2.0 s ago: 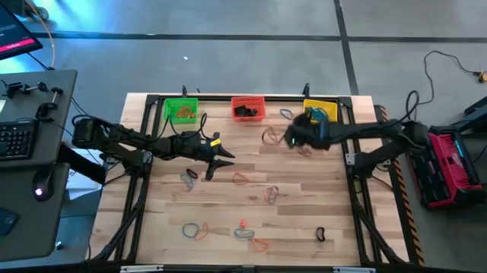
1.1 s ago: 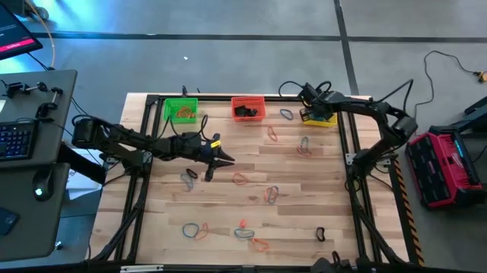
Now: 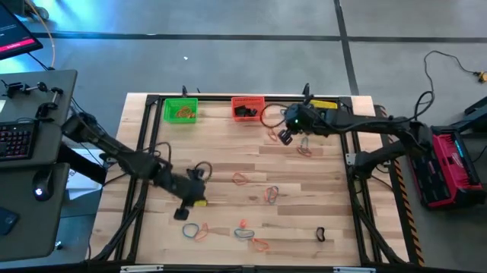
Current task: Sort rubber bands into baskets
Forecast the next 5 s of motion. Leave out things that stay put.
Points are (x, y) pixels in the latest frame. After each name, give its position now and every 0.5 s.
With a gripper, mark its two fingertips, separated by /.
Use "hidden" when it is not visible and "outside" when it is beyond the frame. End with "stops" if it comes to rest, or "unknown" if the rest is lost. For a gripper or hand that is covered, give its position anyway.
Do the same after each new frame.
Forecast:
robot's left gripper: (208, 202)/(207, 203) (203, 214)/(203, 220) (203, 221)/(203, 227) (206, 219)/(207, 225) (203, 226)/(203, 228) (201, 225)/(202, 230) (201, 228)/(201, 228) (206, 211)/(206, 211) (207, 156)/(207, 156) (186, 109)/(186, 109) (180, 104)/(180, 104)
robot's right gripper: (286, 122)/(286, 122) (281, 131)/(281, 131) stops

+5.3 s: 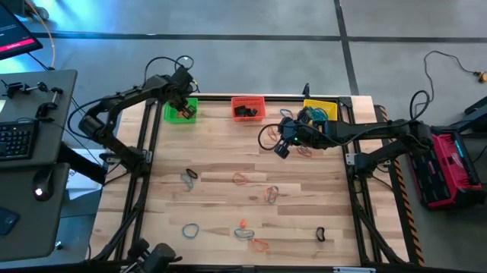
orange rubber band: (272, 134) hidden hidden (272, 134) (272, 134) (272, 134) (262, 139) (249, 144) (240, 150) stops
robot's left gripper: (181, 106)/(182, 106) (189, 102)/(192, 105) (207, 107)/(209, 110) (214, 120)/(215, 123) (216, 124)/(217, 128) (217, 129)/(218, 133) (222, 142)/(222, 147) (230, 144)/(232, 153) (238, 145)/(239, 153) (239, 150)/(240, 155) (237, 149)/(237, 150)
robot's right gripper: (278, 132)/(278, 132) (275, 137)/(277, 134) (268, 136)/(272, 131) (272, 138)/(276, 134) (274, 139)/(278, 134) (275, 139)/(276, 137) (262, 140)/(262, 140) (250, 147)/(250, 147) (246, 153)/(246, 153) stops

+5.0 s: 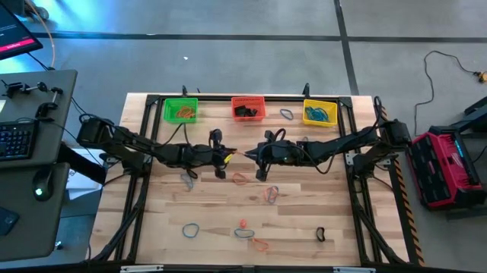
orange rubber band: (238, 152) (217, 135) (196, 117) hidden hidden (185, 113) stops
robot's left gripper: (237, 149)/(237, 150) (214, 129)/(214, 129) (181, 110)/(181, 110) (177, 111)/(177, 111) (178, 113)/(180, 114) (184, 102)/(188, 106) (198, 105)/(202, 110) (208, 124)/(210, 130) (210, 132)/(212, 138) stops
robot's right gripper: (245, 155)/(246, 154) (250, 149)/(253, 142) (251, 147)/(251, 147) (251, 148)/(251, 148) (253, 149)/(253, 149) (253, 148)/(253, 148) (260, 144)/(260, 143) (301, 145)/(305, 140) (302, 141)/(306, 139) (300, 139)/(301, 139) (294, 126)/(294, 126)

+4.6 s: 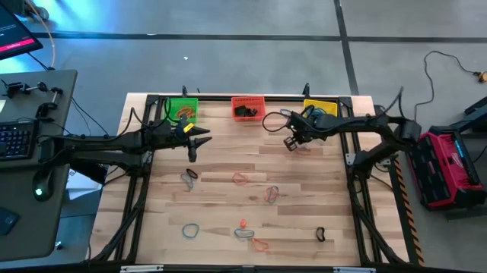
blue rubber band: (303, 144) hidden hidden hidden hidden (316, 114) stops
robot's left gripper: (210, 132)/(212, 137) (212, 137)/(213, 143) (217, 146)/(217, 153) (221, 149)/(222, 156) stops
robot's right gripper: (297, 137)/(298, 137) (297, 122)/(297, 122) (317, 105)/(317, 105) (318, 113)/(318, 113) (305, 114)/(312, 111) (301, 162)/(304, 158) (312, 212)/(318, 207) (319, 233)/(326, 227) (320, 229)/(321, 228) (309, 219)/(309, 219) (313, 232)/(315, 228)

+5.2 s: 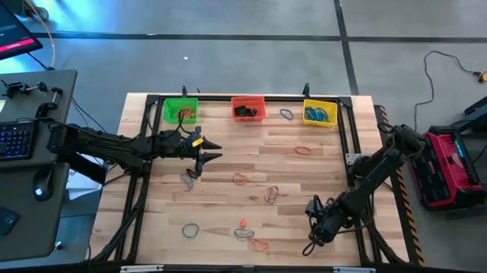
black rubber band: hidden hidden hidden hidden (240, 178) (239, 181) (239, 184) (240, 184) (235, 163) (237, 142) (246, 121)
robot's left gripper: (222, 148)/(222, 154) (222, 148)/(222, 155) (222, 149)/(222, 155) (222, 161)/(221, 167) (225, 171)/(224, 178) (235, 175)/(233, 182) (238, 180)/(236, 187) (237, 184)/(237, 185) (232, 167)/(232, 167) (230, 134)/(230, 135) (238, 109)/(238, 109)
robot's right gripper: (315, 231)/(318, 224) (321, 236)/(322, 231) (301, 226)/(301, 226) (262, 189)/(262, 189) (242, 177)/(242, 177) (242, 181)/(242, 181) (242, 182)/(242, 182) (242, 183)/(242, 182) (245, 172)/(246, 164) (256, 161)/(259, 152) (256, 160)/(259, 151)

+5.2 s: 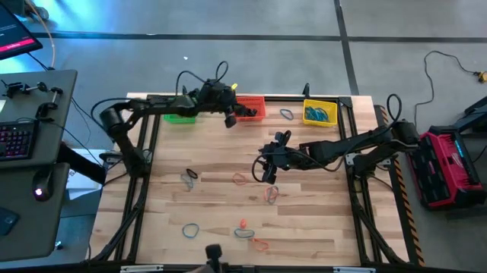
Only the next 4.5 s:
orange rubber band: (240, 179) (240, 179) (240, 179) (240, 179) (240, 179) (240, 180) (240, 182) (237, 179) (224, 163) (197, 131)
robot's left gripper: (241, 106)/(241, 106) (242, 105)/(243, 106) (242, 104)/(243, 109) (243, 106)/(243, 108) (234, 154)/(233, 155) (233, 172)/(232, 178) (238, 172)/(237, 180) (236, 174)/(235, 177) (228, 160)/(228, 160) (196, 121)/(196, 121)
robot's right gripper: (256, 160)/(259, 151) (256, 160)/(259, 152) (256, 160)/(259, 152) (257, 161)/(261, 153) (255, 166)/(257, 158) (255, 172)/(257, 163) stops

